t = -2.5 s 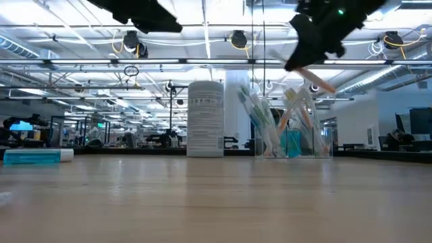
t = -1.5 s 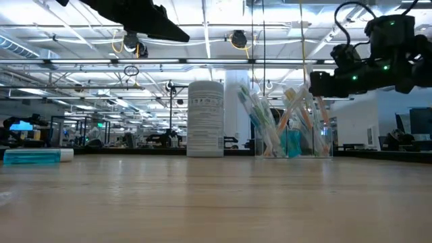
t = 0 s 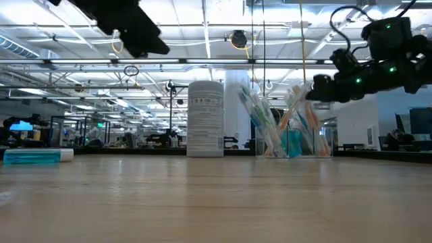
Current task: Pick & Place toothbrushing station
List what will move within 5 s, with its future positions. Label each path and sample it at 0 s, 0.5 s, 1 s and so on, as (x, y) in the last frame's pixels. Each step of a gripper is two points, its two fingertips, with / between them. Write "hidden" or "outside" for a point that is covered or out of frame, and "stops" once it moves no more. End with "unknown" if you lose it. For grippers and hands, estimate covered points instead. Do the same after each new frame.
small blue mouthwash bottle: (38, 156) (38, 156) (38, 156) (38, 156) (38, 156) (38, 156) (52, 150) (133, 106) (189, 32) stops
robot's left gripper: (168, 50)/(158, 34) (81, 68)/(36, 28) outside outside (64, 115)/(63, 119) (59, 154)/(59, 158) (61, 165)/(60, 167) (173, 86)/(174, 82) (200, 21)/(200, 15) (202, 14)/(201, 7) (202, 10)/(200, 2)
robot's right gripper: (306, 98)/(313, 98) (302, 69)/(309, 72) (306, 23)/(308, 30) (308, 20)/(309, 27) (308, 20)/(309, 27) (308, 20)/(309, 27) (307, 20)/(309, 28) (302, 17)/(302, 25) (239, 31)/(240, 40) (202, 14)/(205, 31) (181, 16)/(187, 34)

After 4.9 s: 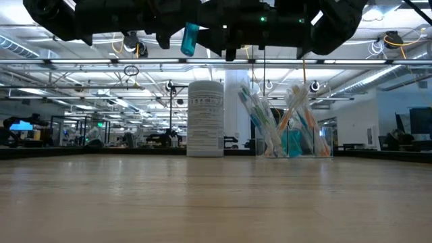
small blue mouthwash bottle: (191, 32) (191, 32) (191, 32) (214, 50) (290, 79) (299, 105) (296, 112) (297, 123) (302, 138) stops
robot's left gripper: (202, 10)/(200, 2) (202, 9)/(200, 2) (202, 10)/(200, 2) (202, 25)/(202, 13) (202, 31)/(202, 21) (202, 30)/(202, 23) (201, 32)/(202, 26) (201, 32)/(202, 26) (201, 34)/(202, 27) (190, 41)/(175, 23) outside
robot's right gripper: (181, 16)/(187, 35) (183, 21)/(187, 33) (183, 23)/(187, 34) (195, 53)/(199, 59) (292, 84)/(298, 87) (287, 102)/(295, 102) (288, 110)/(296, 111) (286, 120)/(293, 121) (282, 109)/(293, 110) (290, 30)/(295, 41) outside/(295, 9)

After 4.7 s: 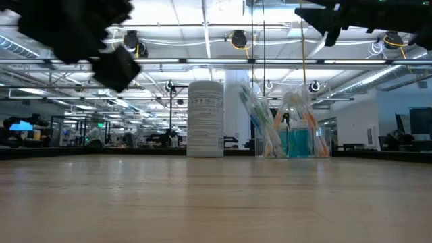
wrapped purple and white toothbrush: hidden hidden hidden (126, 88) (205, 44) (221, 45) (225, 62) (241, 71) (266, 71) (283, 74) (270, 99)
robot's left gripper: (132, 77)/(97, 49) outside outside (88, 84)/(85, 85) (166, 40)/(163, 44) (180, 34)/(177, 39) (184, 34)/(181, 39) (187, 28)/(184, 34) (187, 31)/(180, 40) (187, 32)/(181, 38) (192, 33)/(188, 39)
robot's right gripper: outside/(295, 12) outside/(294, 9) outside/(292, 14) outside/(259, 2) (195, 12)/(195, 31) (184, 30)/(185, 50) (185, 41)/(185, 46) (191, 53)/(191, 53) (235, 49)/(236, 50) (275, 56)/(275, 56) (254, 77)/(254, 77)

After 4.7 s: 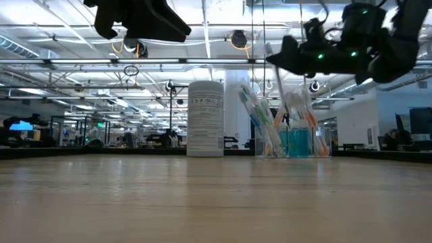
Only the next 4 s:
small blue mouthwash bottle: (302, 138) (305, 138) (314, 138) stops
wrapped purple and white toothbrush: (278, 81) (268, 107) (273, 118) stops
clear plastic organizer: (293, 142) (295, 142) (303, 142) stops
robot's left gripper: (190, 30)/(184, 37) (193, 34)/(190, 40) (191, 36)/(192, 38) (191, 36)/(192, 38) (176, 22)/(179, 18) (121, 14)/(118, 6) (94, 32)/(83, 25) (92, 41)/(77, 34) (90, 49)/(70, 41)
robot's right gripper: (269, 58)/(269, 58) (259, 86)/(260, 86) (272, 99)/(272, 99) (279, 103)/(282, 103) (281, 65)/(286, 67) (339, 27)/(337, 29) (387, 23)/(387, 23) (387, 38)/(387, 38) (388, 38)/(387, 39)

